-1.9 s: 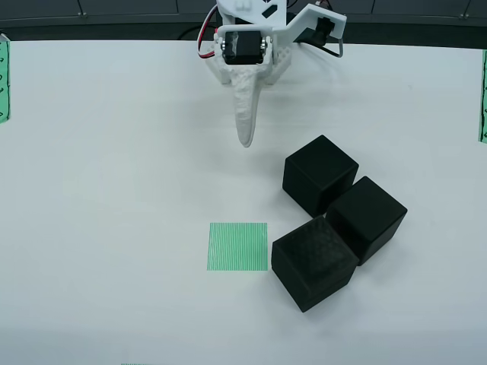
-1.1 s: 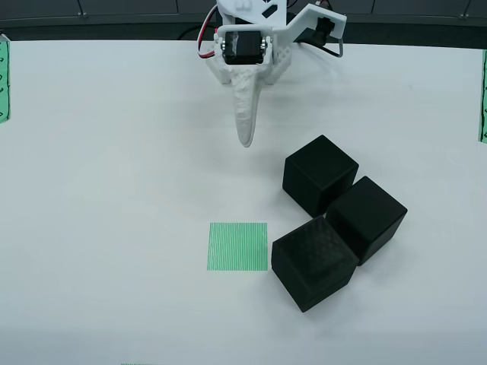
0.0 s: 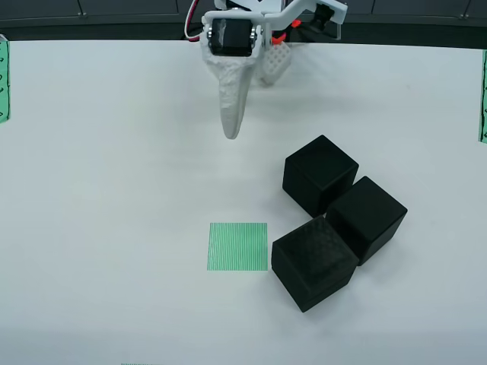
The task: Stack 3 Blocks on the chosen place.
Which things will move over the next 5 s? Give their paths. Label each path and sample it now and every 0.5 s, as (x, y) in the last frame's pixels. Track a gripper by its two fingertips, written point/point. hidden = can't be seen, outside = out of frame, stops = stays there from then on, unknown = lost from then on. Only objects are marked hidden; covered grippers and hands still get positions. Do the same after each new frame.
black cube with textured top: (314, 263) (314, 263) (314, 263) (314, 263) (315, 264) (316, 269) (320, 267) (296, 246) (254, 237) (234, 234) (232, 232)
gripper: (231, 139)/(231, 139) (238, 164)/(238, 164) (261, 198)/(267, 205) (280, 211)/(318, 244) (299, 236)/(340, 271) (302, 247)/(347, 287) (304, 248)/(343, 283) (293, 222)/(326, 257) (240, 211)/(256, 252) (241, 206)/(238, 249) (242, 205)/(237, 248)

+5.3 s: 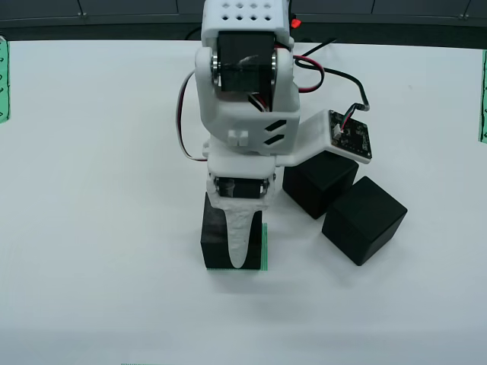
black cube: (364, 221) (364, 221) (364, 221) (364, 221) (364, 221) (364, 221) (364, 221) (358, 216) (352, 211) (341, 205) (311, 194)
black cube: (320, 176) (320, 176) (320, 176) (321, 175) (326, 170) (329, 166) (333, 162) (330, 160) (327, 158) (325, 157) hidden
gripper: (245, 203)/(240, 260) (268, 188)/(278, 243) (304, 186)/(350, 231) (318, 193)/(387, 246) (334, 190)/(405, 239) (336, 198)/(404, 248) (341, 196)/(404, 243) (340, 198)/(385, 231) (338, 194)/(377, 223) (324, 187)/(362, 219) (303, 174)/(336, 207)

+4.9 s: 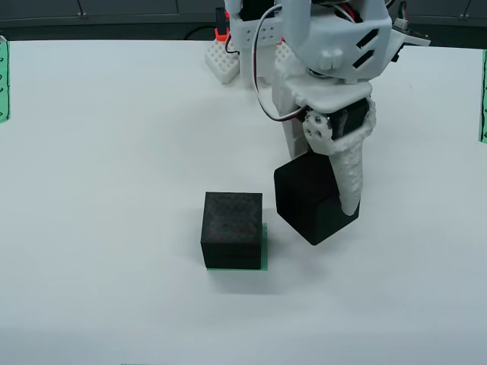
black cube: (317, 195) (288, 187) (260, 192) (233, 198) (231, 199) (229, 201) stops
gripper: (305, 176)/(341, 208) (285, 167)/(303, 203) (245, 170)/(250, 210) (239, 177)/(242, 218) (235, 176)/(237, 227) (242, 169)/(254, 222) (299, 123)/(357, 147) (300, 127)/(358, 145) (295, 145)/(351, 166) (295, 151)/(351, 172) (298, 151)/(351, 170)

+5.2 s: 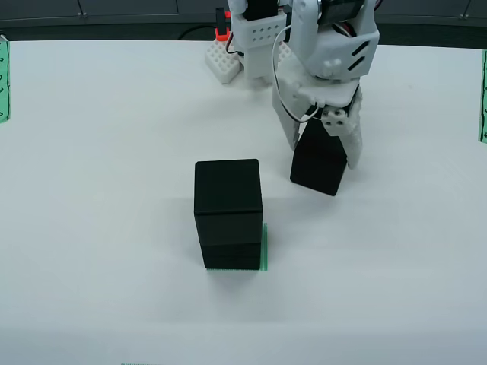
black cube: (322, 156) (325, 159) (329, 157) (331, 137) (305, 118) (264, 104) (228, 124) (212, 139) (206, 145) (208, 150) (211, 155)
gripper: (298, 153)/(340, 168) (300, 154)/(340, 167) (307, 157)/(351, 166) (302, 137)/(355, 133) (275, 112)/(335, 103) (222, 88)/(284, 82) (195, 110)/(258, 109) (178, 123)/(240, 126) (172, 127)/(233, 133) (174, 130)/(235, 136) (179, 137)/(240, 143)

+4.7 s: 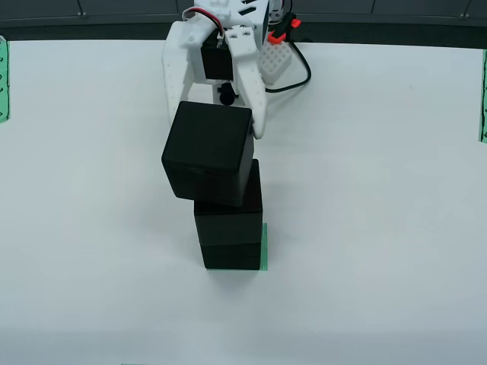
black cube: (208, 153) (213, 157) (215, 157) (218, 157) (221, 156) (222, 160) stops
gripper: (176, 134)/(236, 140) (180, 138)/(240, 144) (182, 138)/(242, 143) (185, 138)/(245, 143) (187, 138)/(248, 142) (187, 137)/(259, 143) (183, 121)/(260, 128) (201, 95)/(239, 90) (233, 80)/(233, 80) (245, 123)/(245, 123) (253, 145)/(253, 145)

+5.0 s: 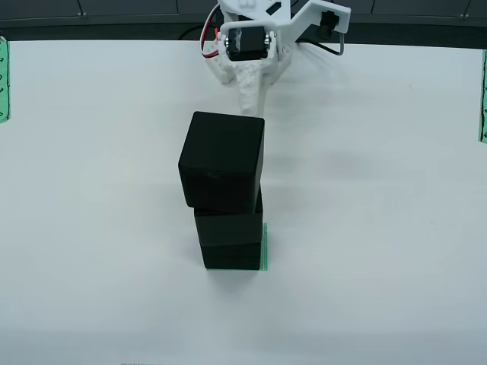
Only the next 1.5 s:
gripper: (253, 145)/(253, 145) (241, 148)/(241, 148) stops

